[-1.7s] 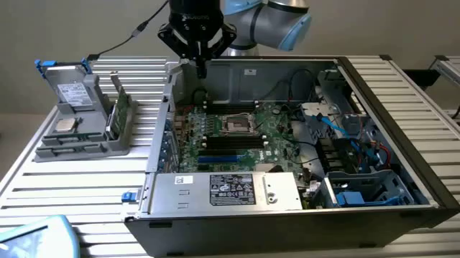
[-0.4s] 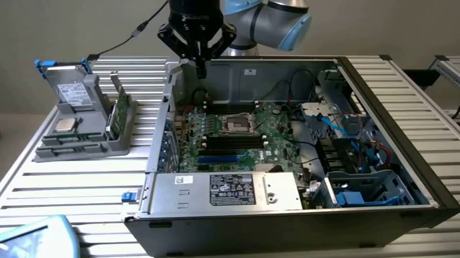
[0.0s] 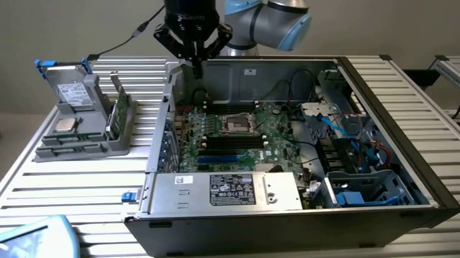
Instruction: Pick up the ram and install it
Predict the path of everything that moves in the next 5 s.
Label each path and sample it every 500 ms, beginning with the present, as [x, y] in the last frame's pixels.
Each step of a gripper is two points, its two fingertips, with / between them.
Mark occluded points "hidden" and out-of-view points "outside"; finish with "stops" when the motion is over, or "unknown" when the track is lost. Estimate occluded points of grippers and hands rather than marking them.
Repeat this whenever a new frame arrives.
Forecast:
gripper: [199, 75]/[199, 75] [189, 75]/[189, 75] [177, 75]/[177, 75] [165, 76]/[165, 76] [153, 77]/[153, 77] [140, 78]/[140, 78] [127, 78]/[126, 78] [113, 79]/[113, 79] [99, 80]/[99, 80] [86, 81]/[85, 81] [73, 83]/[73, 83]

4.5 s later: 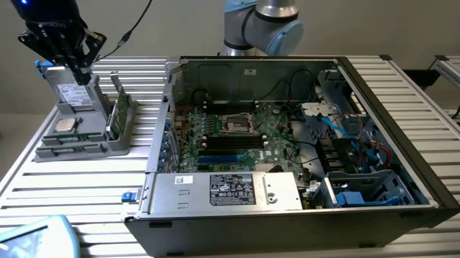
gripper: [86, 81]/[85, 81] [73, 83]/[73, 83] [64, 87]/[64, 87] [57, 91]/[57, 90] [51, 94]/[51, 94] [49, 95]/[49, 95] stops

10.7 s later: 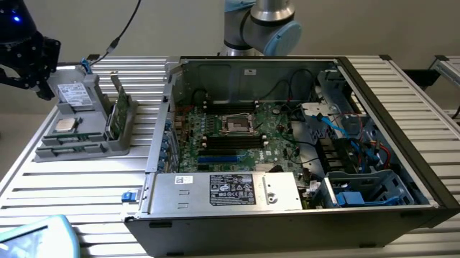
gripper: [47, 96]/[47, 96] [47, 96]/[47, 96] [47, 97]/[47, 97] [47, 98]/[47, 98] [47, 99]/[47, 100] [47, 101]/[47, 101] [48, 99]/[46, 103] [50, 97]/[44, 107] [52, 99]/[46, 111] [54, 103]/[48, 114] [54, 106]/[49, 118]

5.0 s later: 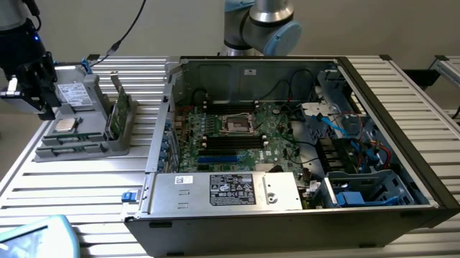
gripper: [54, 106]/[49, 118] [55, 110]/[50, 121] [54, 113]/[49, 125] [52, 115]/[48, 127] [52, 117]/[48, 129] [55, 119]/[51, 131] [57, 122]/[53, 134] [59, 125]/[56, 137] [64, 128]/[61, 139] [67, 131]/[64, 142] [69, 133]/[66, 144]

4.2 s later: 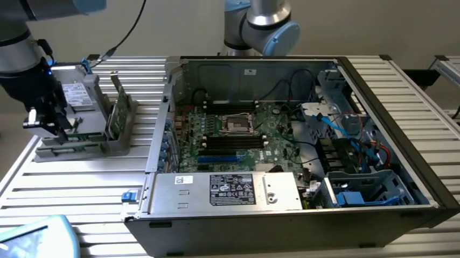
gripper: [66, 129]/[62, 140] [68, 132]/[65, 143] [70, 133]/[67, 145] [73, 134]/[70, 145] [75, 136]/[72, 147] [76, 139]/[73, 150] [77, 140]/[74, 151] stops

